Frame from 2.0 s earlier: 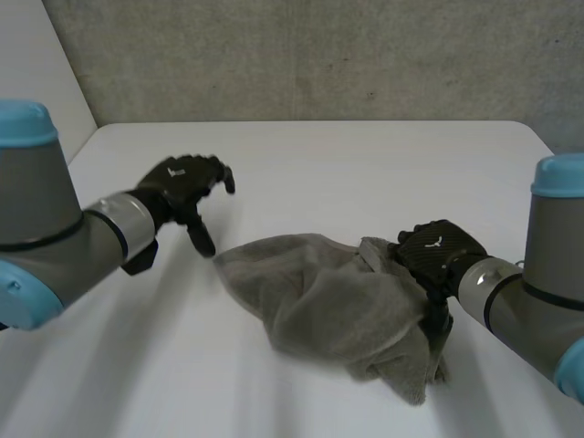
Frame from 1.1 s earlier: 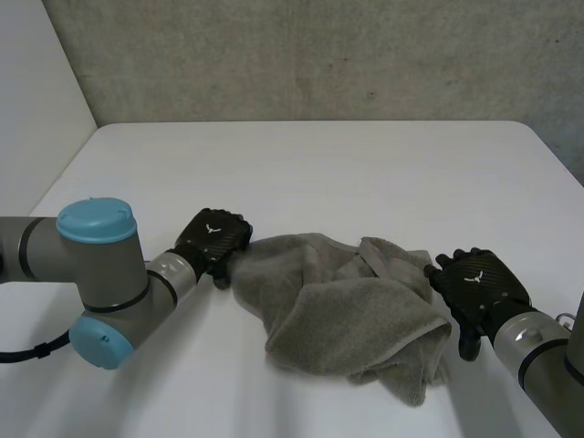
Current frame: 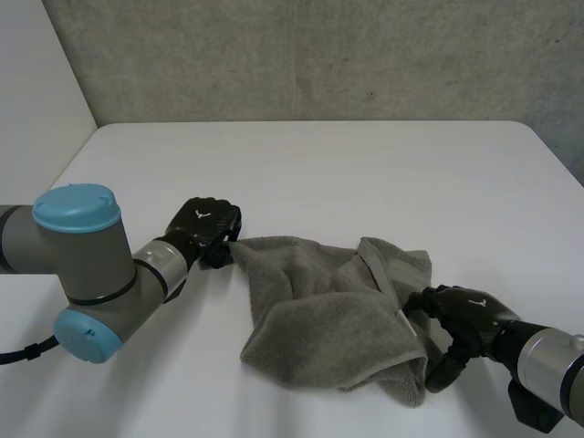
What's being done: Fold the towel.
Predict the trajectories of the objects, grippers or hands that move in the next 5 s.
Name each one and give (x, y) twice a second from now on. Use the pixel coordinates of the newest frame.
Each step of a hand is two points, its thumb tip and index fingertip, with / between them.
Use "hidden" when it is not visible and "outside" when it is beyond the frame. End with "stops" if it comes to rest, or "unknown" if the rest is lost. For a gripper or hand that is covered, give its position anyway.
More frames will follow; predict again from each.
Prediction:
gray towel: (339, 315) (332, 310) (327, 309) (325, 310) (324, 301) (333, 139) (324, 139) (310, 189) (302, 215) (305, 213) (312, 237)
left robot hand: (225, 259)/(233, 241) (217, 251)/(223, 236) (211, 247)/(217, 233) (209, 246)/(215, 233) (195, 239)/(203, 225) (153, 66)/(163, 53) (145, 104)/(157, 84) (147, 204)/(160, 175) (144, 259)/(155, 231) (135, 247)/(142, 230) (137, 237)/(147, 219)
right robot hand: (433, 386)/(406, 309) (421, 364)/(402, 313) (417, 360)/(401, 317) (419, 362)/(402, 323) (436, 342)/(416, 314) outside outside outside (478, 278)/(457, 246) (493, 263)/(478, 235) (493, 252)/(475, 226)

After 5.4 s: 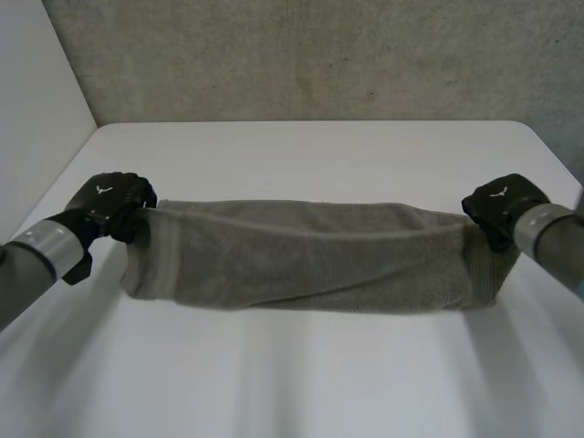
gray towel: (318, 256) (310, 244) (310, 245) (309, 245) (309, 245) (311, 247) (326, 252) (341, 258) (333, 260) (330, 262) (328, 264)
left robot hand: (140, 229)/(151, 210) (157, 208)/(164, 191) (157, 205)/(164, 152) (147, 231)/(154, 172) (156, 251)/(161, 193) (163, 268)/(166, 212) (163, 273)/(168, 216) (164, 277)/(169, 220) (165, 279)/(170, 220) (183, 282)/(191, 222) (245, 287)/(263, 222)
right robot hand: (493, 243)/(474, 218) (459, 218)/(446, 197) (461, 198)/(443, 141) (478, 268)/(452, 201) (478, 272)/(460, 231) (462, 278)/(451, 258) (382, 291)/(367, 268) (302, 303)/(284, 278) (255, 259)/(226, 212) (287, 280)/(253, 228) (408, 292)/(368, 238)

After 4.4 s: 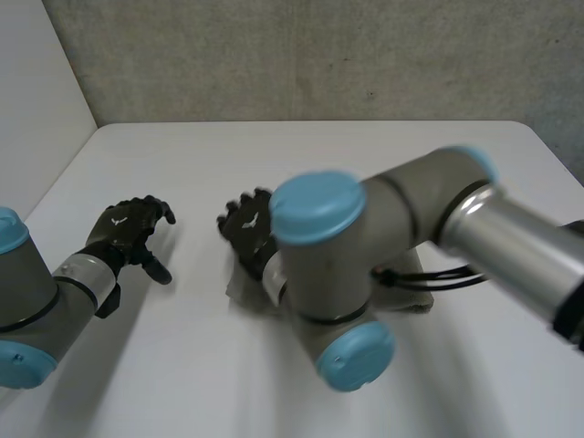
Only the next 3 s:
gray towel: (330, 262) (328, 263) (326, 271) (324, 279) (322, 287) stops
left robot hand: (167, 280)/(172, 222) (245, 287)/(265, 223) (241, 285)/(259, 221) (237, 282)/(253, 218) (233, 279)/(247, 216) (252, 280)/(263, 215) (271, 281)/(279, 215)
right robot hand: (255, 277)/(223, 226) (415, 288)/(376, 235) (379, 308)/(336, 253) (343, 327)/(296, 272) (307, 347)/(255, 290) (337, 314)/(300, 247) (368, 280)/(344, 203)

